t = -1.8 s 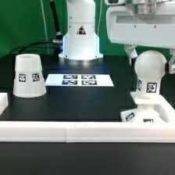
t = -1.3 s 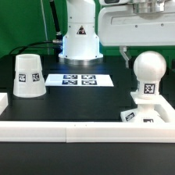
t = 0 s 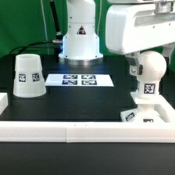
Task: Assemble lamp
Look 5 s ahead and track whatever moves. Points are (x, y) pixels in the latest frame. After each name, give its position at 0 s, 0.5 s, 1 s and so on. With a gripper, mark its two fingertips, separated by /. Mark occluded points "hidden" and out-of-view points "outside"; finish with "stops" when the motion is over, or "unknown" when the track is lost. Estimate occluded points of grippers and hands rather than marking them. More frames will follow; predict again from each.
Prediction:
gripper: (139, 73)/(161, 66) (142, 73)/(157, 66) (142, 73)/(155, 67) (137, 72)/(159, 68) (134, 71)/(163, 69) (133, 70)/(165, 71) (136, 68)/(164, 72) (140, 67)/(162, 73) (140, 67)/(166, 73) (136, 69)/(172, 70) (134, 72)/(172, 69)

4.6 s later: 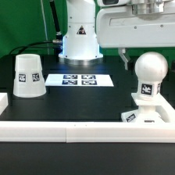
white lamp base: (147, 114) (147, 114) (147, 114) (147, 114) (147, 114) (146, 114) (145, 114) (146, 113) (146, 113) (143, 113) (142, 111)
gripper: (134, 69)/(171, 70) (134, 73)/(171, 69) (136, 74)/(168, 68) (138, 75)/(163, 67) (140, 76)/(157, 67) (140, 75)/(155, 68) (135, 74)/(159, 69) (134, 72)/(164, 69) (133, 71)/(164, 70) (136, 71)/(164, 72) (139, 70)/(165, 73)

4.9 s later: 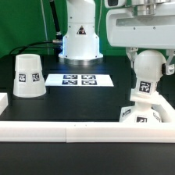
gripper: (139, 70)/(165, 73) (138, 69)/(170, 72) (133, 67)/(168, 68) (131, 67)/(166, 68) (118, 67)/(150, 68) (106, 67)/(136, 68) (105, 67)/(135, 68) (74, 60)/(102, 60) (59, 58)/(86, 58) (54, 60)/(81, 59) (41, 55)/(68, 55)

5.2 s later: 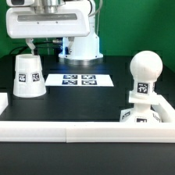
white lamp shade: (29, 76) (29, 76) (30, 75) (32, 75) (34, 75) (39, 75) (56, 70) (64, 65) (76, 58) (88, 52) (99, 43)
gripper: (38, 55)/(65, 54) (32, 58)/(58, 57) (31, 62)/(57, 62) (38, 63)/(50, 63) (43, 63)/(45, 63) (51, 63)/(52, 63) (71, 54)/(73, 54) (72, 54)/(74, 54) (90, 41)/(92, 40) (99, 39)/(101, 39) (113, 25)/(115, 25)

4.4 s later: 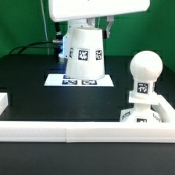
white lamp base: (142, 113) (142, 113) (142, 113) (142, 113) (142, 113) (142, 113) (141, 113) (142, 114) (142, 114) (136, 114) (133, 114)
white lamp shade: (86, 54) (97, 45) (108, 35) (124, 21) (137, 22) (145, 31) (150, 43) (150, 61) (146, 67) (139, 75) (135, 79)
gripper: (99, 39)/(101, 38) (108, 30)/(110, 30) (128, 13)/(130, 13) (139, 4)/(142, 4) (154, 4)/(157, 4) (160, 8)/(163, 8) (167, 25)/(169, 25) (166, 42)/(169, 42) (163, 49)/(165, 48) (156, 50)/(171, 49) (148, 42)/outside

